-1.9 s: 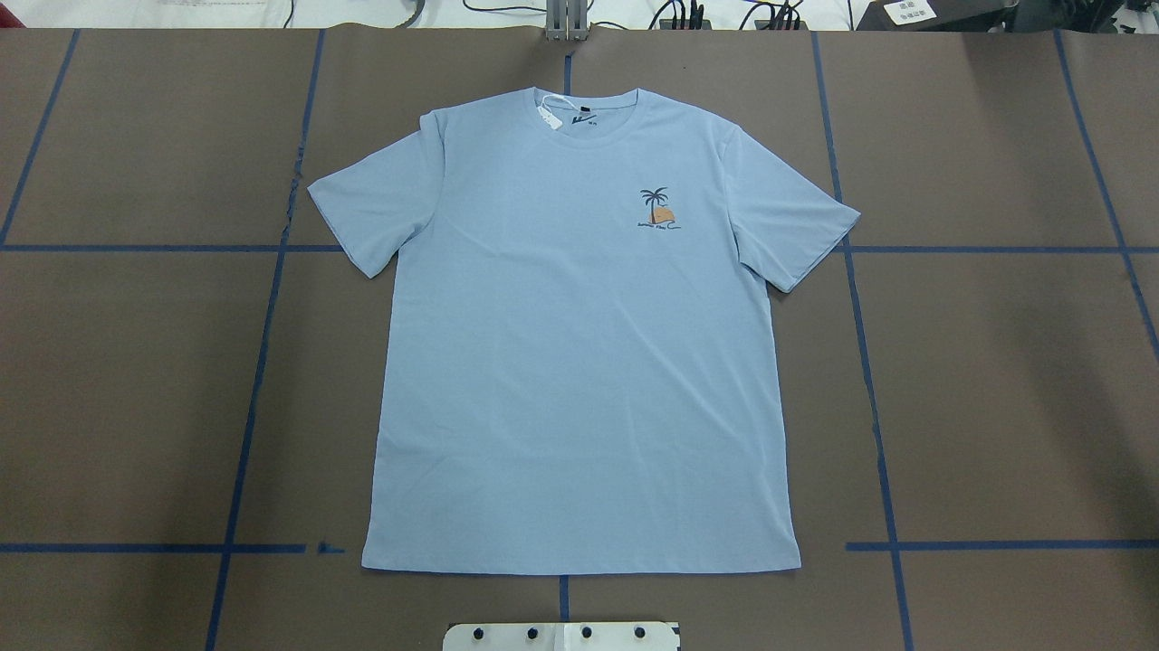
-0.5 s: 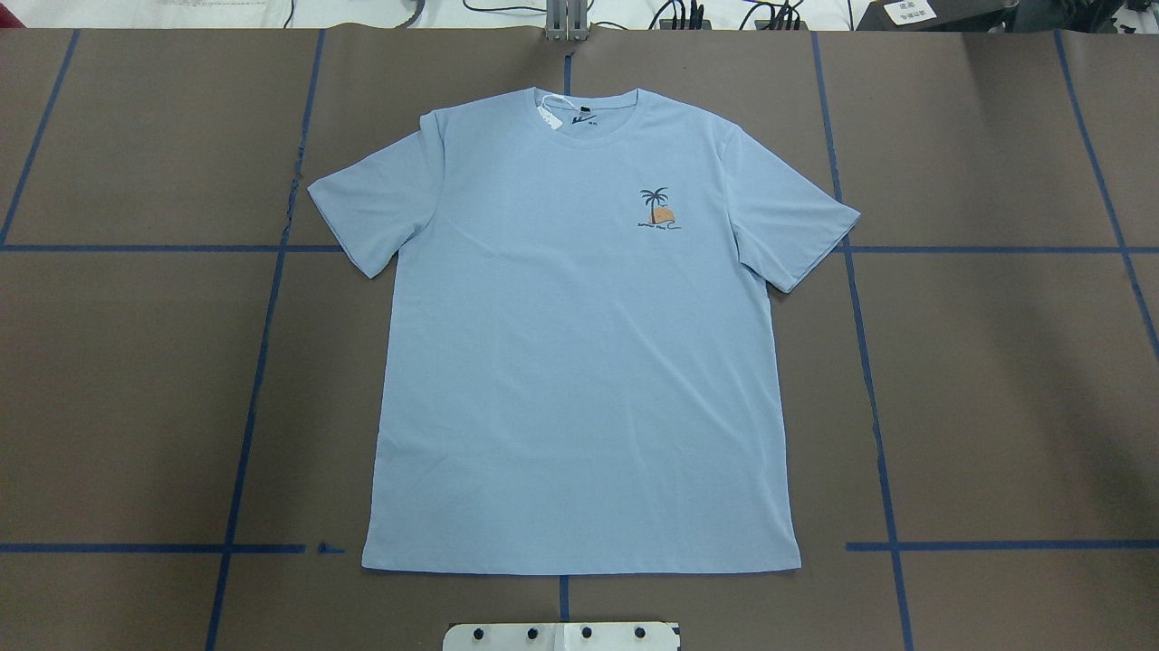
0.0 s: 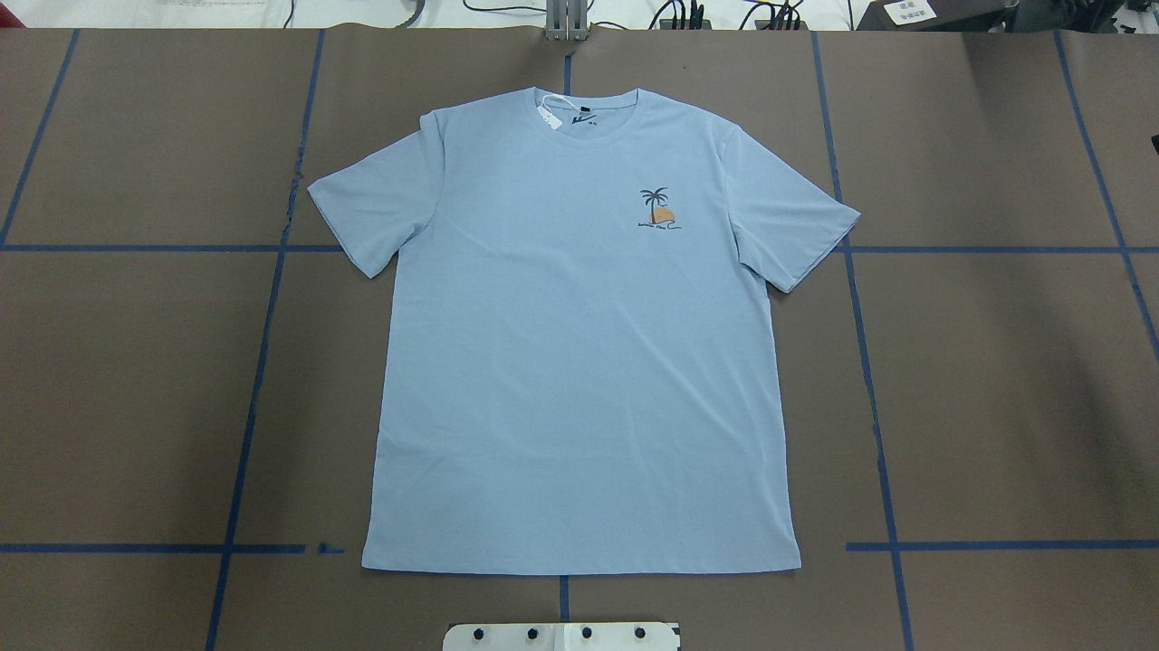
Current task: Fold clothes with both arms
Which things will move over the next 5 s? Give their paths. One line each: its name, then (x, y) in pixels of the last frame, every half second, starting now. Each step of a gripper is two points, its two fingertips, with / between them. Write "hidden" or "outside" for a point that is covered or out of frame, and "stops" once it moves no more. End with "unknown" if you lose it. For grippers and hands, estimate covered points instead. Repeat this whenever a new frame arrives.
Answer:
robot's right gripper: (1148, 144)/outside (967, 121)/(1027, 113) (845, 170)/(894, 166) (841, 198)/(881, 195) (837, 214)/(871, 210) (839, 220)/(865, 218) (841, 213)/(841, 213) (803, 180)/(803, 180) (720, 186)/(720, 186) (684, 203)/(684, 203) (671, 198)/(672, 198)

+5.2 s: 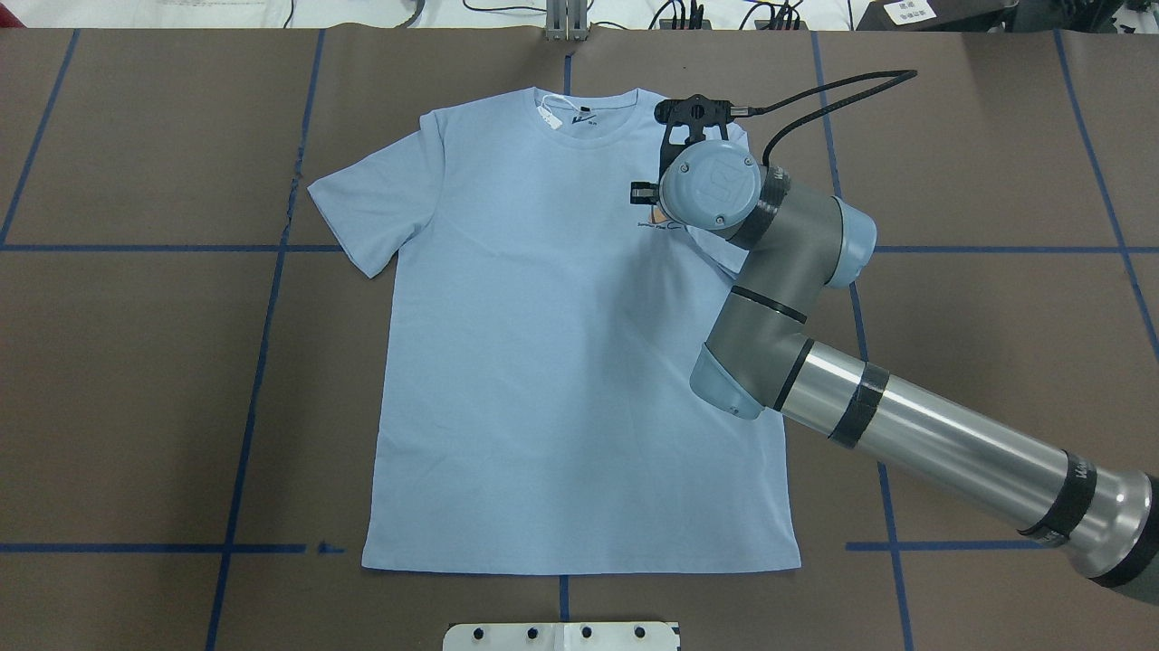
robot's left gripper: outside outside outside (118, 137)/(162, 137) (246, 156)/(280, 152) (295, 178)/(325, 174) (307, 188)/(337, 184) (312, 190)/(336, 187) (330, 184)/(331, 184) (361, 184)/(362, 184) (438, 208)/(439, 207)
robot's right gripper: (669, 196)/(676, 196) (658, 158)/(713, 158) (757, 87)/(824, 83) (919, 54)/(984, 44) (957, 55)/(1021, 44) (960, 60)/(1024, 49) stops

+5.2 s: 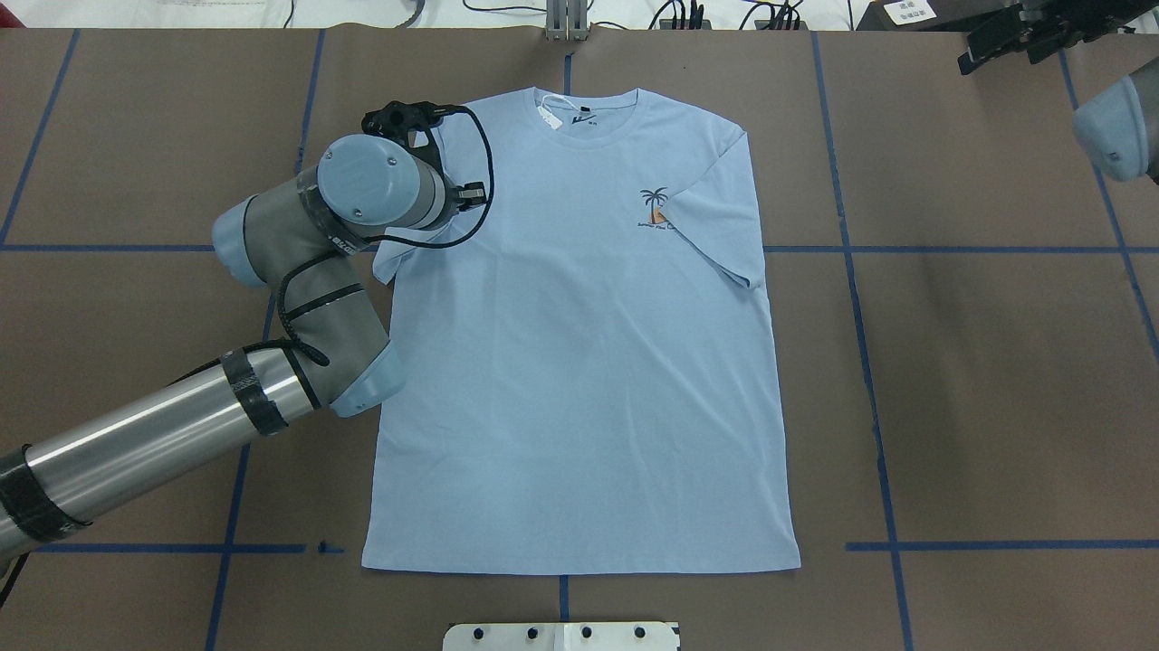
robot's left gripper: (454, 207)/(455, 207) (476, 199)/(477, 199) (483, 197)/(484, 197) (470, 201)/(508, 197) (421, 239)/(485, 235) (388, 363)/(454, 361) (370, 508)/(423, 495) (367, 577)/(407, 563) (364, 574)/(405, 563) (362, 560)/(401, 551) (359, 560)/(397, 552)
robot's right gripper: (962, 68)/(1026, 57) (961, 68)/(1025, 57) (959, 69)/(1023, 59) (939, 90)/(1002, 81) (856, 198)/(925, 199) (810, 376)/(882, 391) (786, 473)/(847, 498) (783, 485)/(842, 510) stops

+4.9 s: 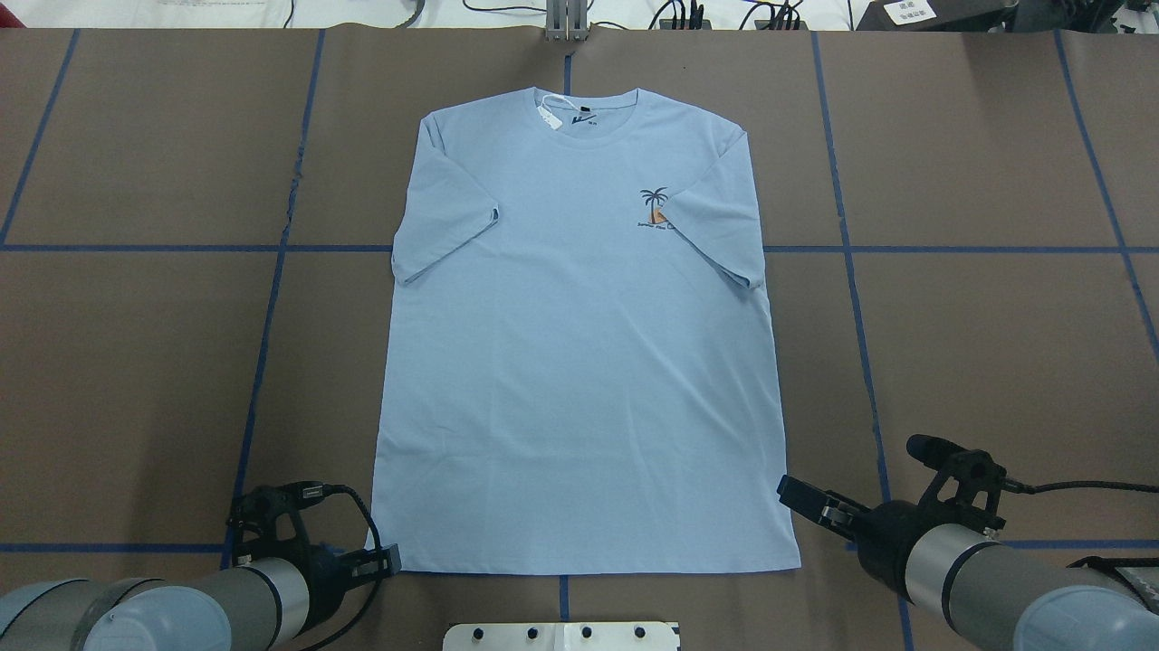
light blue T-shirt: (581, 340) (581, 340) (581, 340) (581, 340) (581, 340) (581, 340) (581, 340) (582, 343) (590, 363) (591, 390) (580, 384)
robot's left gripper: (359, 560)/(397, 552) (361, 562)/(396, 555) (378, 559)/(383, 558) (390, 557)/(390, 557) (399, 549)/(400, 548) (398, 538)/(399, 538) (398, 535)/(400, 535) (399, 535)/(400, 535) (398, 537)/(399, 537) (353, 584)/(355, 584) (330, 493)/(331, 493)
robot's right gripper: (782, 484)/(843, 510) (783, 484)/(843, 510) (783, 484)/(843, 510) (784, 490)/(838, 517) (796, 512)/(845, 539) (773, 531)/(816, 555) (764, 539)/(806, 562) (772, 545)/(794, 558) (792, 552)/(794, 553) (830, 566)/(832, 567) (829, 473)/(832, 474)

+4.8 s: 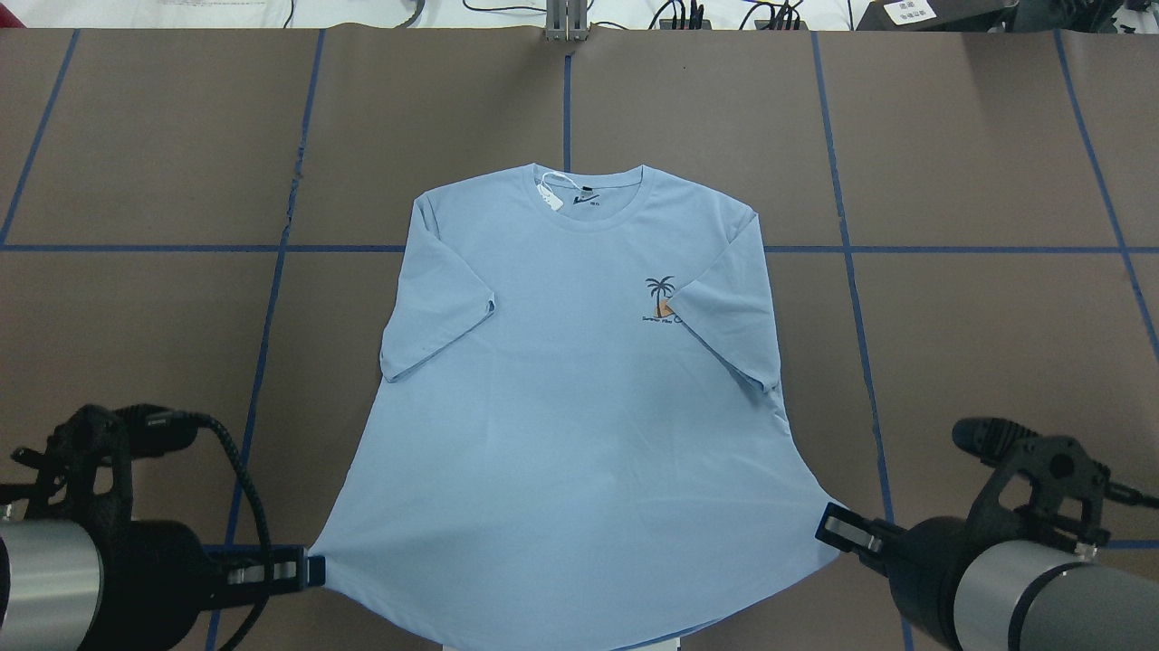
light blue T-shirt: (579, 423) (581, 326) (581, 298) (579, 290) (576, 287) (571, 283) (567, 279) stops
robot's left gripper: (320, 568)/(321, 568) (349, 352)/(350, 352) (353, 216)/(355, 216) (388, 169)/(389, 169) (396, 165)/(396, 165) (393, 164)/(395, 164) (373, 165)/(413, 168) (333, 245)/(394, 255) (350, 332)/(399, 337) (371, 352)/(396, 354) (374, 352)/(374, 352)
robot's right gripper: (837, 524)/(839, 525) (803, 364)/(806, 364) (785, 223)/(787, 223) (766, 186)/(768, 187) (748, 187)/(750, 188) (750, 189)/(752, 190) (733, 180)/(770, 188) (718, 170)/(783, 181) stops

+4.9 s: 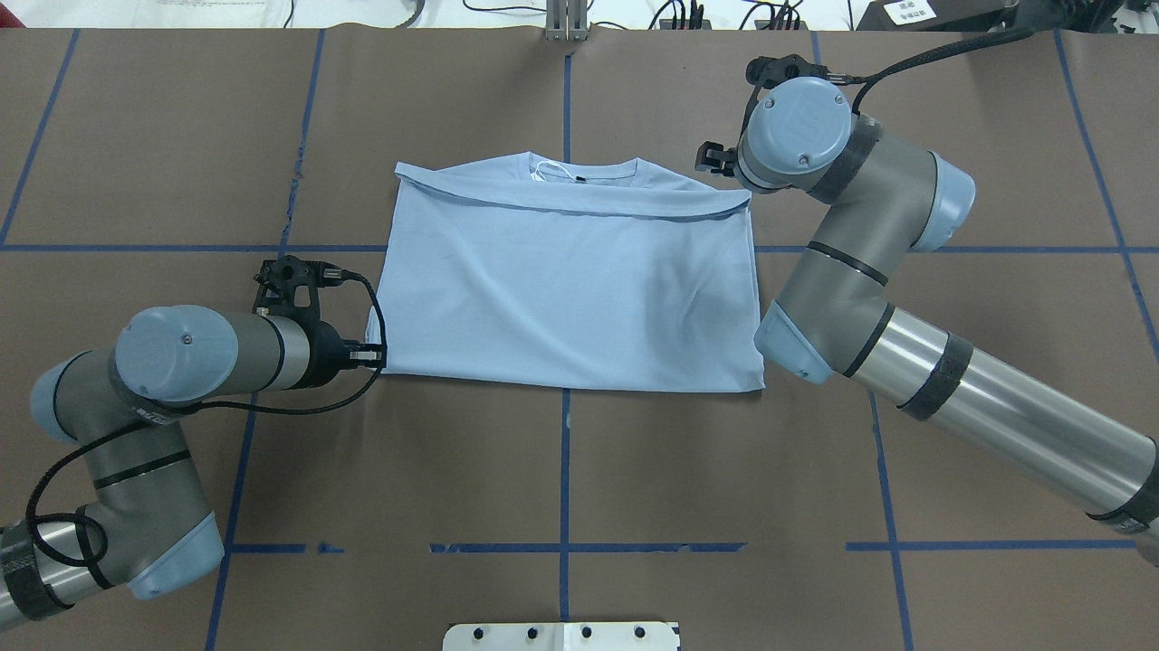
light blue T-shirt: (567, 278) (529, 272) (484, 248) (466, 232) (451, 219) (451, 219) (451, 219) (451, 219) (451, 219) (451, 219) (460, 224)
robot's left gripper: (378, 352)/(378, 352) (305, 276)/(306, 276) (298, 156)/(298, 157) (287, 95)/(294, 97) (271, 85)/(322, 101) (267, 100)/(327, 117) (274, 111)/(333, 126) (275, 113)/(334, 129) (275, 114)/(334, 130) stops
robot's right gripper: (719, 171)/(783, 181) (719, 171)/(783, 182) (716, 170)/(780, 181) (707, 168)/(772, 181) (640, 164)/(700, 187) (571, 180)/(618, 199) (575, 208)/(607, 220) (580, 216)/(607, 225) (584, 219)/(609, 227) (594, 220)/(595, 221) (622, 261)/(623, 262)

